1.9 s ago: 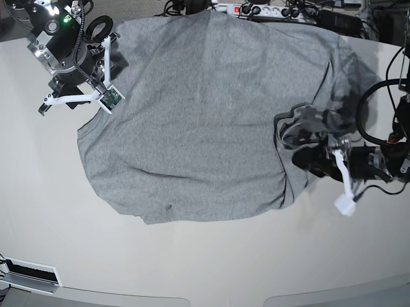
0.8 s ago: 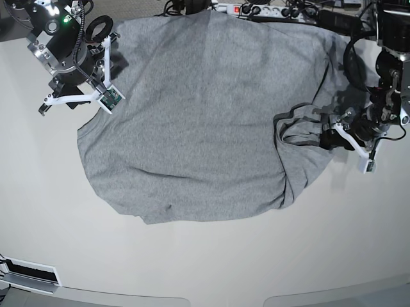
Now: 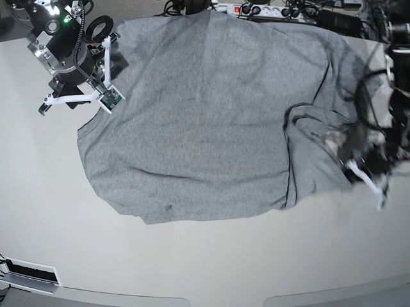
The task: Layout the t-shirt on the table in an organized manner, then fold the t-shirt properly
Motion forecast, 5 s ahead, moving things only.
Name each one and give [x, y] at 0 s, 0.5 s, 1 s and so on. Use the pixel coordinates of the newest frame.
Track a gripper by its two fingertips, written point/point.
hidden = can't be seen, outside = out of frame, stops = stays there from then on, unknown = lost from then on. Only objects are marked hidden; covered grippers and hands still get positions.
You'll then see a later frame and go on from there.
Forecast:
grey t-shirt: [217, 113] [233, 120] [228, 118] [226, 117] [226, 117] [225, 117] [225, 116] [225, 117] [221, 131] [220, 143] [222, 150]
robot's left gripper: [349, 176]/[348, 176] [383, 239]/[382, 239] [354, 254]/[352, 253] [352, 249]/[351, 248] [352, 248]/[351, 247] [350, 240]/[349, 240] [350, 238]/[349, 238] [350, 237]/[349, 236] [357, 240]/[356, 239] [372, 270]/[371, 269] [387, 284]/[386, 284]
robot's right gripper: [105, 90]/[93, 102] [106, 90]/[93, 102] [120, 120]/[107, 133] [137, 194]/[121, 204] [134, 198]/[117, 202] [143, 200]/[133, 203] [123, 234]/[122, 234] [129, 192]/[114, 197] [97, 222]/[96, 223] [102, 244]/[100, 245] [95, 247]/[93, 248]

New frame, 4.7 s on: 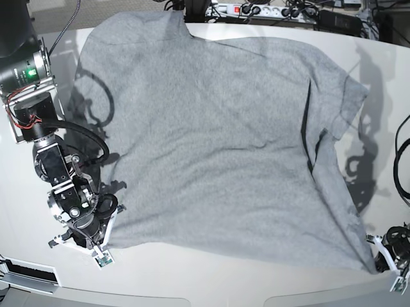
grey t-shirt: [220, 145] [223, 155] [226, 162] [229, 159] [231, 156] [231, 153] stops
robot's left gripper: [380, 265]/[379, 265] [393, 303]/[392, 303] [396, 290]/[379, 286] outside/[403, 270] outside outside/[401, 247] [408, 191]/[397, 188] [404, 146]/[395, 149] [378, 122]/[367, 124] [364, 114]/[363, 114] [395, 129]/[395, 129]
robot's right gripper: [101, 244]/[99, 245] [97, 246]/[95, 247] [93, 262]/[78, 267] [86, 253]/[71, 259] [87, 239]/[72, 245] [92, 232]/[77, 238] [121, 218]/[107, 226] [123, 221]/[109, 228] [124, 221]/[110, 228] [120, 227]/[106, 234] [136, 205]/[123, 212]

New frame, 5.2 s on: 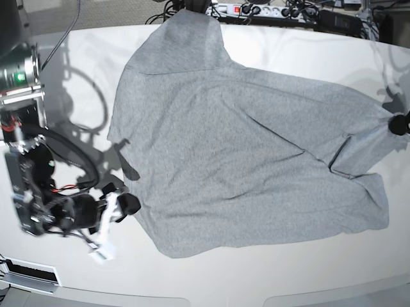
grey t-shirt: [234, 151] [234, 151] [234, 151] [234, 151] [234, 151] [234, 148] [232, 136] [234, 132] [241, 140] [246, 149] [242, 132]
robot's left gripper: [394, 125]/[393, 125] [391, 124]/[390, 125] [391, 126]/[390, 126] [390, 126]/[390, 126] [390, 129]/[390, 129] [394, 122]/[393, 122] outside outside outside outside outside
robot's right gripper: [140, 206]/[128, 213] [120, 126]/[112, 130] [111, 79]/[101, 80] [130, 79]/[120, 77] [134, 69]/[127, 68] [121, 71]/[120, 70] [102, 65]/[101, 66] [91, 60]/[89, 62] stops

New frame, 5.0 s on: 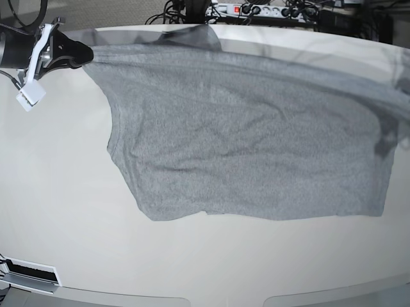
grey t-shirt: [242, 132] [243, 117] [242, 110] [242, 105] [241, 111] [239, 115] [243, 118] [244, 116] [243, 118] [242, 125] [242, 128]
robot's left gripper: outside outside outside outside [409, 50]/[409, 50] outside outside outside outside outside [407, 107]/[407, 106]
robot's right gripper: [92, 59]/[91, 61] [93, 40]/[92, 42] [94, 33]/[92, 35] [92, 28]/[90, 30] [85, 33]/[83, 35] [81, 48]/[79, 50] [86, 48]/[85, 50] [105, 59]/[104, 60] [100, 67]/[98, 69] [103, 78]/[101, 80] [106, 90]/[104, 92]

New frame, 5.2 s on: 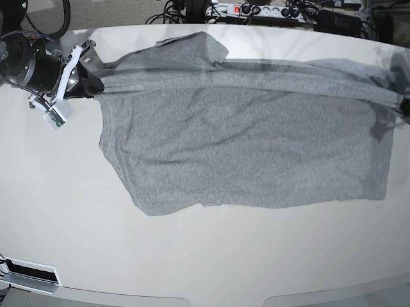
robot's left gripper: [409, 107]/[409, 106] outside outside outside outside outside outside outside outside outside [401, 120]/[401, 120]
robot's right gripper: [106, 91]/[104, 93] [113, 90]/[96, 107] [147, 51]/[128, 61] [166, 49]/[150, 54] [173, 52]/[171, 53] [172, 92]/[170, 92] [178, 112]/[176, 113] [175, 140]/[173, 142] [153, 139]/[132, 150] [139, 119]/[138, 120] [137, 111]/[136, 112]

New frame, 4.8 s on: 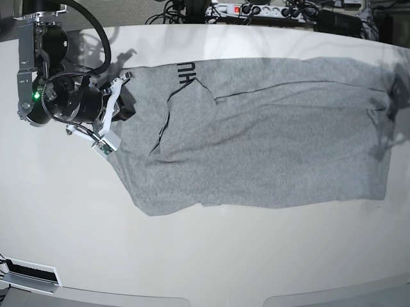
grey t-shirt: [242, 132] [242, 132] [242, 132] [242, 132] [242, 132] [242, 127] [233, 106] [224, 97] stops
robot's left gripper: outside [379, 103]/[378, 103] [364, 88]/[363, 88] [359, 81]/[359, 81] [367, 97]/[366, 97] [365, 91]/[364, 91] [360, 56]/[360, 56] [363, 56]/[363, 56] [386, 90]/[386, 90] stops
robot's right gripper: [137, 113]/[136, 114] [137, 110]/[137, 111] [137, 101]/[136, 101] [144, 107]/[144, 108] [144, 110]/[143, 111] [134, 93]/[133, 94] [121, 57]/[120, 57] [110, 50]/[109, 51] [111, 87]/[110, 88] [113, 165]/[90, 178] [123, 176]/[104, 182]

